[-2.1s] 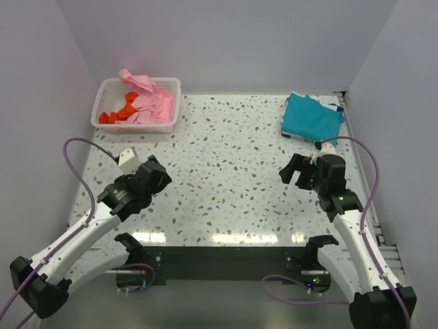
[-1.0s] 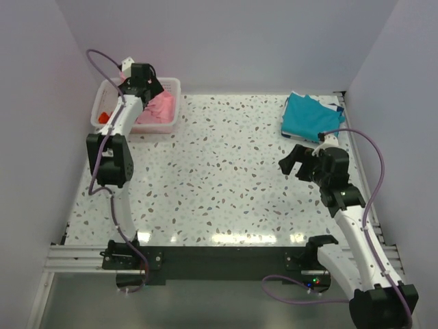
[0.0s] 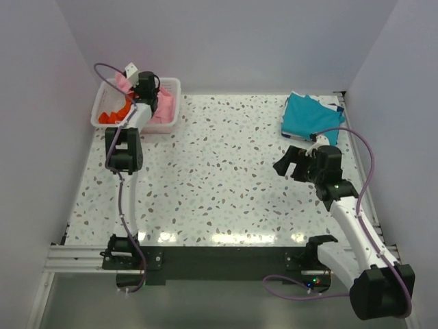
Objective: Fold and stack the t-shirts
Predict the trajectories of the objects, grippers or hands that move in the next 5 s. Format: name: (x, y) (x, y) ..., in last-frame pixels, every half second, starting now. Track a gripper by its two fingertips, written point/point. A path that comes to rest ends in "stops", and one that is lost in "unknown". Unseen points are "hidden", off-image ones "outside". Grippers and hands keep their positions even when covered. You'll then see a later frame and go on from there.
pink t-shirt: (149, 104) (147, 98) (163, 90) (208, 119) (242, 190) (243, 193) (243, 193) (243, 193) (243, 192) (240, 181) (233, 156)
robot's left gripper: (148, 89)/(148, 89) (140, 75)/(141, 75) (151, 39)/(151, 39) (227, 61)/(228, 61) (173, 152)/(196, 146) (157, 179)/(179, 171) (172, 167)/(192, 160) (185, 163)/(185, 163) (182, 161)/(182, 161) (176, 156)/(176, 156) (155, 133)/(155, 133)
robot's right gripper: (274, 165)/(294, 169) (274, 165)/(293, 168) (274, 168)/(294, 170) (288, 171)/(310, 179) (294, 176)/(317, 185) (285, 181)/(306, 189) (272, 179)/(293, 184) (263, 170)/(283, 172) (259, 169)/(272, 169) (272, 161)/(272, 161) (308, 123)/(308, 123)

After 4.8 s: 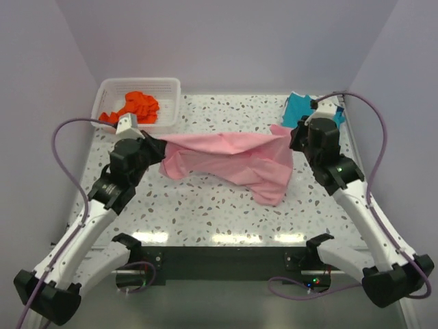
pink t-shirt: (236, 160) (233, 157) (246, 193) (228, 205) (220, 210) (220, 210) (224, 208) (233, 202) (236, 202) stops
robot's left gripper: (165, 141)/(165, 141) (124, 133)/(124, 133) (107, 144)/(107, 144) (143, 179)/(165, 167) (144, 175)/(166, 164) (163, 184)/(184, 177) (163, 189)/(184, 182) (151, 206)/(173, 197) (130, 211)/(151, 198) (160, 188)/(182, 179) (175, 185)/(196, 179)
robot's right gripper: (293, 131)/(293, 131) (346, 119)/(346, 119) (378, 124)/(379, 124) (267, 131)/(274, 130) (257, 147)/(280, 146) (263, 188)/(285, 190) (265, 181)/(286, 185) (275, 172)/(296, 179) (282, 171)/(302, 179) (276, 166)/(298, 171) (275, 191)/(297, 196)

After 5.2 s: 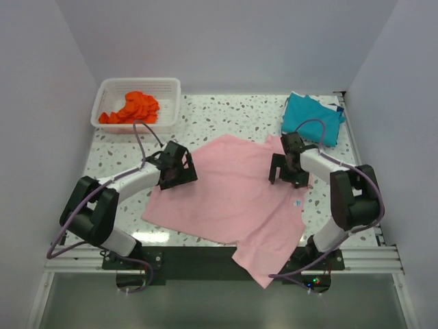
pink t-shirt: (236, 198) (234, 179) (234, 178) (234, 178) (234, 178) (234, 179) (233, 180) (233, 180) (233, 180) (234, 178) (234, 175)
robot's left gripper: (173, 185)/(194, 179) (171, 180)/(192, 173) (166, 179)/(187, 171) (155, 221)/(175, 208) (148, 225)/(163, 212) (149, 218)/(155, 213) (155, 213)/(155, 213) (154, 210)/(154, 210) (157, 208)/(157, 208) (156, 209)/(156, 209) (159, 195)/(159, 195)
robot's right gripper: (273, 183)/(295, 187) (264, 153)/(285, 155) (265, 152)/(286, 153) (270, 158)/(292, 161) (269, 159)/(291, 162) (270, 159)/(292, 162) (267, 166)/(290, 167) (251, 247)/(272, 234) (268, 256)/(281, 250) (272, 255)/(272, 254) (270, 211)/(271, 211)

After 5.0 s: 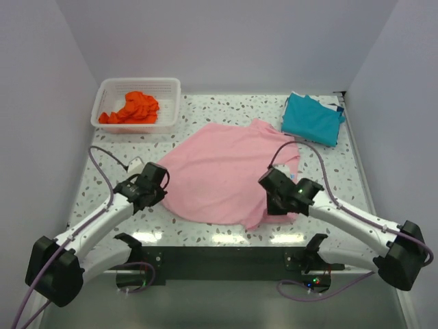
pink t-shirt: (234, 175) (239, 150) (236, 125) (242, 144) (242, 183) (230, 201) (229, 197) (229, 195) (229, 198) (229, 203) (229, 206)
robot's left gripper: (159, 195)/(159, 195) (164, 142)/(164, 142) (146, 96)/(146, 96) (119, 92)/(119, 92) (105, 104)/(105, 104) (153, 149)/(153, 149) (161, 152)/(161, 152) (163, 145)/(163, 145) (161, 154)/(161, 154) (160, 167)/(160, 167) (159, 174)/(159, 174)
robot's right gripper: (270, 211)/(271, 211) (288, 129)/(288, 129) (331, 82)/(332, 82) (375, 94)/(375, 94) (376, 106)/(376, 106) (283, 112)/(283, 112) (266, 122)/(266, 122) (269, 118)/(269, 118) (275, 137)/(276, 137) (285, 157)/(285, 157) (288, 176)/(288, 176)

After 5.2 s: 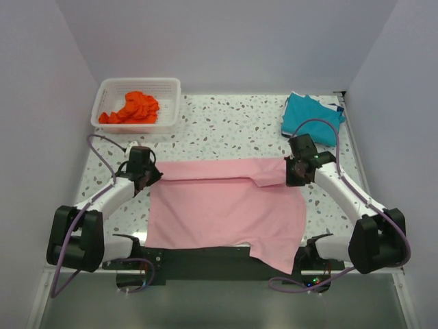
pink t-shirt: (229, 207) (229, 208) (229, 208) (228, 202) (228, 196) (229, 190) stops
robot's left gripper: (159, 175)/(159, 175) (146, 187)/(164, 174) (156, 181)/(174, 168) (160, 174)/(178, 162) (161, 164)/(178, 152) (160, 162)/(178, 150) (158, 171)/(178, 160) (169, 227)/(190, 216) (152, 229)/(167, 213) (152, 224)/(158, 217) (154, 220)/(154, 220)
robot's right gripper: (289, 185)/(289, 185) (278, 197)/(302, 199) (261, 174)/(282, 176) (261, 172)/(282, 175) (261, 156)/(282, 160) (261, 154)/(282, 157) (268, 153)/(290, 157) (272, 165)/(294, 170) stops

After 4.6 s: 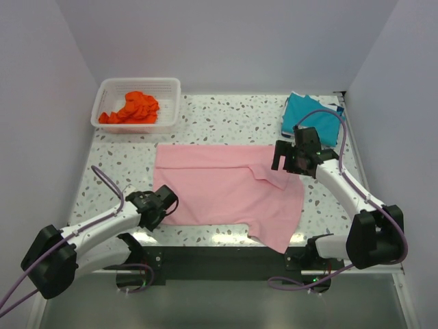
pink t-shirt: (229, 189) (229, 189) (229, 189) (229, 189) (229, 189) (229, 187) (229, 181) (227, 176) (225, 172) stops
robot's left gripper: (152, 223)/(157, 218) (154, 219)/(154, 219) (153, 217)/(153, 217) (153, 217)/(153, 217) (154, 218)/(154, 218) (155, 216)/(155, 216) (157, 203)/(157, 203) (152, 189)/(152, 189) (151, 179)/(151, 179) (151, 175)/(151, 175) (144, 175)/(161, 159)
robot's right gripper: (273, 167)/(295, 171) (273, 171)/(296, 174) (257, 221)/(280, 214) (263, 248)/(279, 241) (267, 247)/(272, 245) (272, 241)/(272, 241) (270, 210)/(270, 210) (273, 184)/(273, 184) (271, 169)/(271, 169) (266, 161)/(266, 161) (254, 151)/(275, 147)

